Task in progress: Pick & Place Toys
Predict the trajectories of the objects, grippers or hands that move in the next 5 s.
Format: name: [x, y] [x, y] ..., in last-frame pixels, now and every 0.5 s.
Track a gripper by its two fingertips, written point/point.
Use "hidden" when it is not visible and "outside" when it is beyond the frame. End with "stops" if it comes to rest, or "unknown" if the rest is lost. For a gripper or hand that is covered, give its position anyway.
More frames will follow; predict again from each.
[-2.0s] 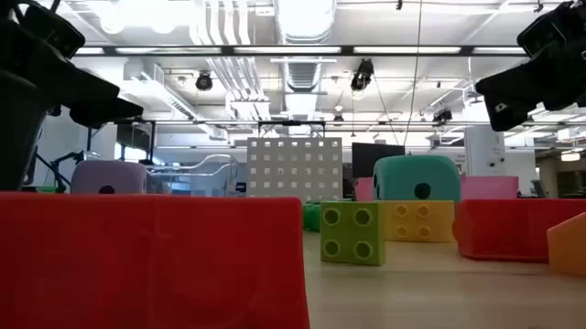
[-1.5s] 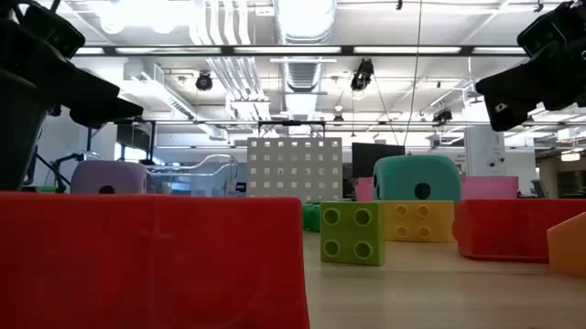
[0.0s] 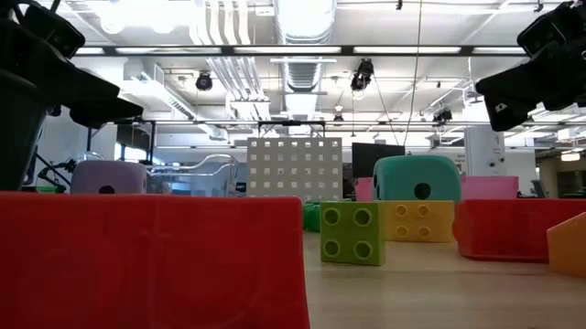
robot's left gripper: [142, 111]/[117, 94] [142, 111]/[117, 94] [142, 111]/[117, 94] [145, 99]/[124, 68] [148, 68]/[127, 24] [161, 51]/[148, 6] [191, 51]/[198, 9] [187, 112]/[207, 84] [182, 157]/[205, 141] [177, 179]/[196, 176] [173, 196]/[185, 203]
robot's right gripper: [480, 87]/[479, 88] [480, 87]/[479, 88] [480, 85]/[478, 86] [467, 60]/[466, 62] [467, 34]/[465, 36] [464, 33]/[463, 35] [465, 33]/[463, 35] [464, 35]/[463, 37] stops

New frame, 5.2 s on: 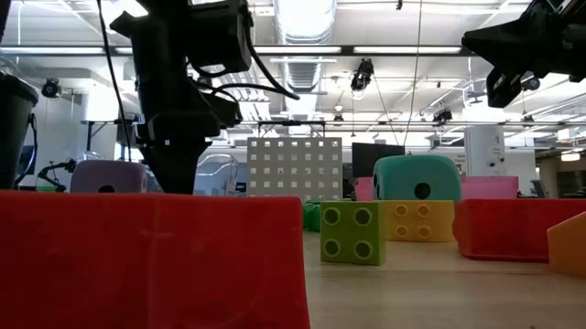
small red block: hidden hidden hidden [188, 140] [194, 85] [195, 118] [187, 152] [180, 166] [172, 179] [166, 186] [166, 186]
robot's left gripper: [172, 196]/[185, 204] [163, 218]/[173, 229] [165, 219]/[171, 223] [176, 141]/[184, 138] [199, 81]/[211, 73] [184, 129]/[196, 127] [179, 159]/[191, 162] [168, 168]/[180, 172] [164, 187]/[177, 189] [161, 190]/[174, 193] [161, 192]/[176, 194]

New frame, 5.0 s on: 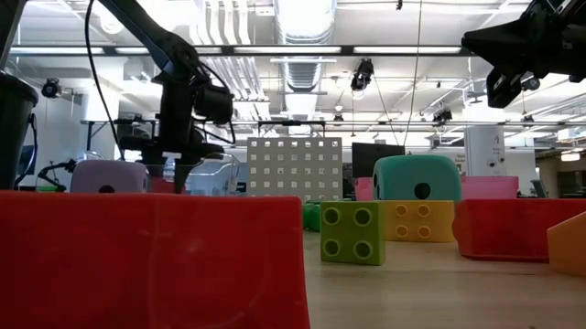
robot's left gripper: [161, 192]/[176, 194] [157, 200]/[172, 201] [157, 201]/[173, 202] [153, 200]/[185, 202] [153, 197]/[189, 199] [162, 168]/[195, 168] [160, 139]/[185, 133] [177, 114]/[163, 92] [182, 139]/[159, 127] [180, 178]/[152, 175] [173, 204]/[138, 207]

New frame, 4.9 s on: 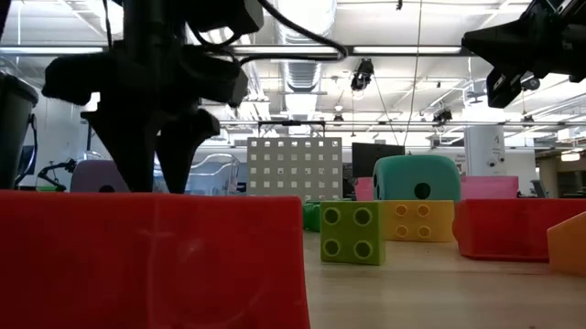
small white block: hidden hidden hidden hidden [160, 175] [190, 118] [210, 88] [194, 116] [173, 144] [168, 164] [170, 179]
robot's left gripper: [175, 198]/[141, 201] [173, 210]/[137, 216] [164, 221]/[128, 229] [156, 223]/[140, 226] [158, 193]/[142, 192] [212, 102]/[205, 99] [206, 92]/[210, 91] [184, 119]/[191, 121] [167, 148]/[175, 150] [162, 165]/[170, 167] [164, 181]/[173, 183]

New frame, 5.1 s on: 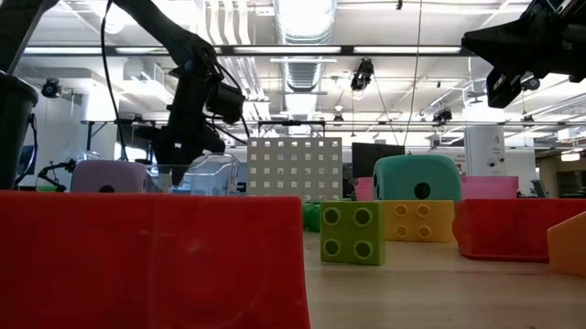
robot's left gripper: [165, 181]/[173, 183] [164, 181]/[172, 184] [157, 188]/[165, 191] [157, 188]/[170, 192] [152, 183]/[174, 191] [155, 167]/[174, 173] [159, 143]/[182, 150] [155, 136]/[186, 143] [145, 113]/[186, 119] [132, 109]/[178, 116] [105, 123]/[154, 137]

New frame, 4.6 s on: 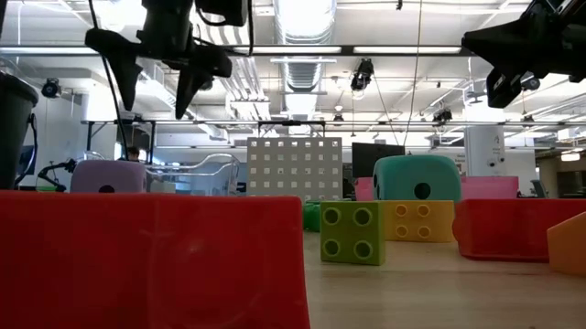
purple die: [109, 193] [109, 193] [109, 193] [109, 193] [106, 189] [103, 185] [99, 182] stops
robot's left gripper: [128, 111]/[175, 120] [108, 125]/[158, 139] [105, 124]/[159, 138] [94, 142]/[154, 157] [100, 165]/[156, 177] [94, 168]/[149, 182] [87, 170]/[136, 188] [93, 170]/[134, 190] [90, 170]/[131, 190] [97, 174]/[122, 187] [103, 170]/[126, 181]

